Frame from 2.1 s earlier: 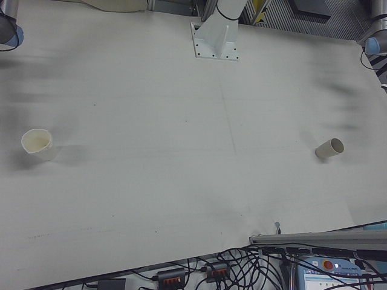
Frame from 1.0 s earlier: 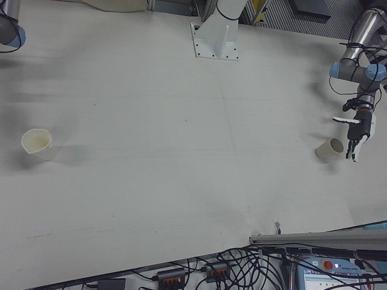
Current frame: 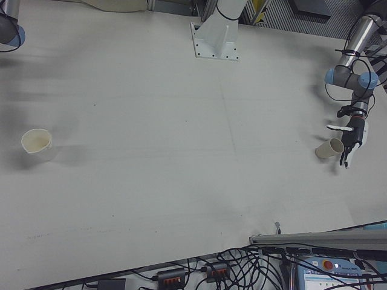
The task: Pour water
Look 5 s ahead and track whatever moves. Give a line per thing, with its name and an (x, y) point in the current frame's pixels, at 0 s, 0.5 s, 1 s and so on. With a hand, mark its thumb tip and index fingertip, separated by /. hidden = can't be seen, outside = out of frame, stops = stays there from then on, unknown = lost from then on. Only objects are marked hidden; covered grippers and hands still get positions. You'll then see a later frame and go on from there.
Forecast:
left robot hand: outside outside outside outside outside outside outside (33, 126)/(8, 170) (37, 129)/(20, 171) (43, 133)/(32, 174) (49, 136)/(42, 172)
right robot hand: (327, 126)/(347, 168) (324, 130)/(345, 171) (322, 134)/(343, 174) (321, 135)/(339, 168) (319, 136)/(334, 157) (320, 138)/(333, 153) (321, 139)/(333, 153) (322, 141)/(334, 153) stops

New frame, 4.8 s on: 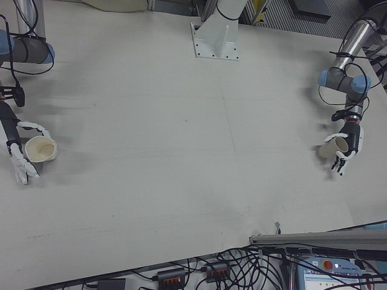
wide white cup: (41, 149) (41, 146) (38, 143) (35, 137) (47, 128) (93, 95) (141, 74) (197, 83) (236, 90) (212, 87) (187, 84)
narrow beige cup: (333, 148) (333, 148) (333, 148) (333, 148) (330, 147) (303, 140) (280, 134) (265, 126) (254, 120) (255, 118) (257, 116)
left robot hand: (50, 137)/(39, 176) (47, 133)/(45, 166) (46, 132)/(48, 160) (49, 133)/(49, 160) (60, 123)/(62, 153) (95, 84)/(113, 128) (137, 59)/(164, 113) (198, 72)/(217, 124) (239, 80)/(254, 132) (212, 74)/(230, 124) (185, 68)/(207, 116)
right robot hand: (325, 141)/(336, 153) (325, 141)/(337, 153) (325, 141)/(337, 153) (325, 141)/(337, 153) (322, 139)/(333, 152) (295, 133)/(305, 145) (272, 125)/(280, 139) (260, 115)/(264, 131) (250, 107)/(251, 124) (249, 106)/(254, 121) (249, 104)/(256, 118)

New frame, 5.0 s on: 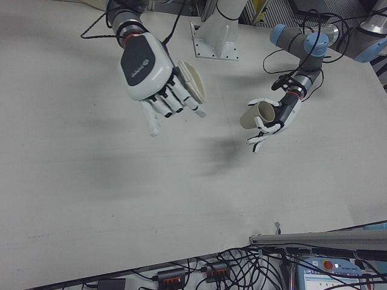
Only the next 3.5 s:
wide white cup: (186, 84) hidden hidden hidden hidden hidden hidden (11, 211)
narrow beige cup: (257, 115) (292, 126) (327, 137) (337, 142) (336, 144) stops
left robot hand: (183, 68)/(205, 115) outside outside outside outside outside outside (30, 147)/(0, 193)
right robot hand: (249, 104)/(256, 118) (283, 116)/(294, 129) (318, 127)/(332, 140) (328, 133)/(342, 145) (327, 136)/(340, 148) (327, 140)/(338, 151) (328, 138)/(343, 161) (329, 134)/(349, 174)

